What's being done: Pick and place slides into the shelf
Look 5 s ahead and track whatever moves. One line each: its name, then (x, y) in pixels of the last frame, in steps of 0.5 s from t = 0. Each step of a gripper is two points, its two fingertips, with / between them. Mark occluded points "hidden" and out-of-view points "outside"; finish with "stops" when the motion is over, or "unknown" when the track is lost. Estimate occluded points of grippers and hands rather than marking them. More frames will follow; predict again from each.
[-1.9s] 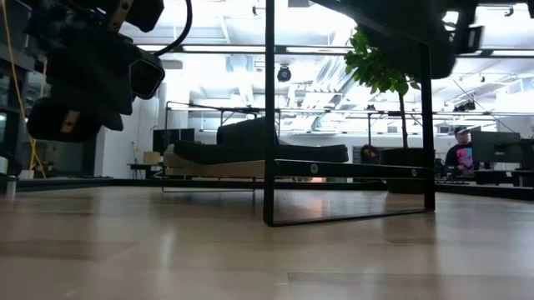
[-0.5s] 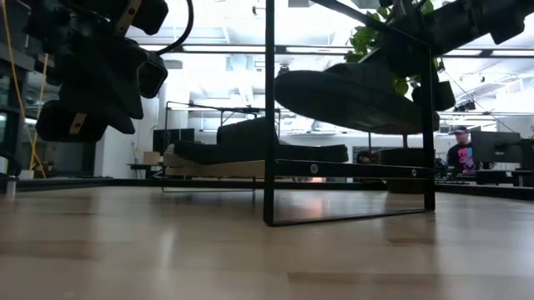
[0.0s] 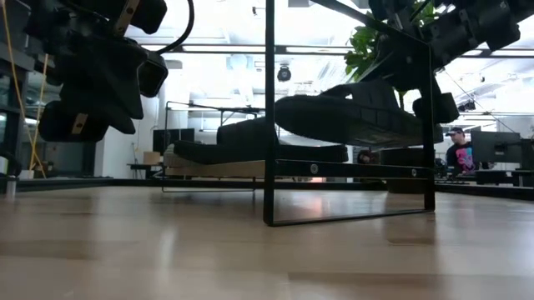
black slide sandal: (359, 117) (360, 127) (360, 128) (363, 132) (366, 135) (368, 137) (368, 138) (368, 142) stops
robot's right gripper: (357, 90)/(357, 90) (359, 101)/(359, 101) (355, 103)/(355, 103) (361, 108)/(361, 108) (360, 107)/(361, 109) (358, 104)/(363, 113) (357, 105)/(362, 113) (362, 112)/(367, 120) (360, 104)/(365, 110) (419, 116)/(426, 119) (445, 134)/(447, 134)

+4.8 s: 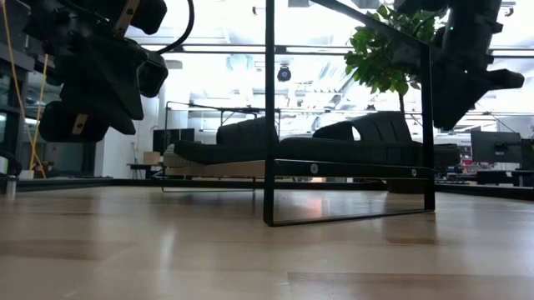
black slide sandal: (368, 143) (368, 143) (364, 143) (346, 142) (338, 141) (330, 140) (325, 140) (313, 139) (308, 138) stops
robot's left gripper: (134, 111)/(140, 99) (132, 111)/(138, 100) (132, 111)/(138, 100) (132, 111)/(138, 100) (132, 111)/(138, 100) (132, 111)/(138, 100) (131, 111)/(136, 99) (128, 114)/(134, 102) (128, 114)/(133, 103) (128, 114)/(134, 103) (153, 132)/(160, 124)
robot's right gripper: (439, 127)/(445, 129) (450, 149)/(451, 149) (426, 153)/(426, 153) (431, 154)/(431, 154) (417, 149)/(417, 149) (404, 139)/(404, 139) (410, 147)/(410, 147) (398, 153)/(398, 153) (400, 155)/(400, 155) (398, 155)/(398, 155) (367, 147)/(367, 147)

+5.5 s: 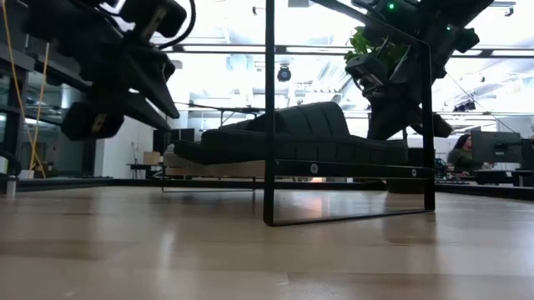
robot's left gripper: (171, 110)/(178, 101) (151, 103)/(157, 91) (143, 62)/(144, 51) (155, 23)/(154, 14) outside outside outside outside outside outside outside
robot's right gripper: (369, 147)/(369, 147) (368, 137)/(368, 137) (383, 84)/(383, 84) (392, 59)/(392, 59) (386, 52)/(386, 52) (386, 27)/(386, 27) (393, 8)/(393, 8) (395, 6)/(395, 6) (402, 14)/(402, 14) (404, 17)/(404, 17) (405, 19)/(405, 19)

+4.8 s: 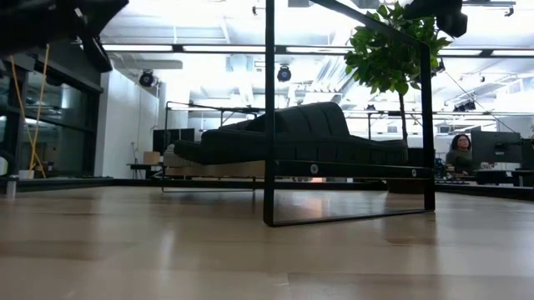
robot's left gripper: outside (136, 18)/(136, 18) (135, 53)/(135, 53) (137, 67)/(137, 67) stops
robot's right gripper: (405, 18)/(405, 18) (407, 16)/(407, 16) outside outside outside outside outside (430, 0)/(430, 0) (421, 34)/(421, 34) (419, 75)/(419, 75) (417, 89)/(417, 89)

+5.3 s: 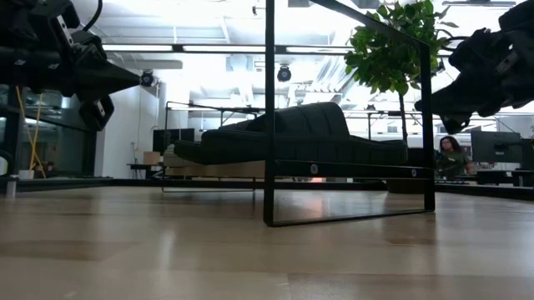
robot's left gripper: (138, 68)/(138, 68) (138, 68)/(138, 68) (138, 68)/(138, 68) (138, 68)/(138, 68) (132, 58)/(132, 58) stops

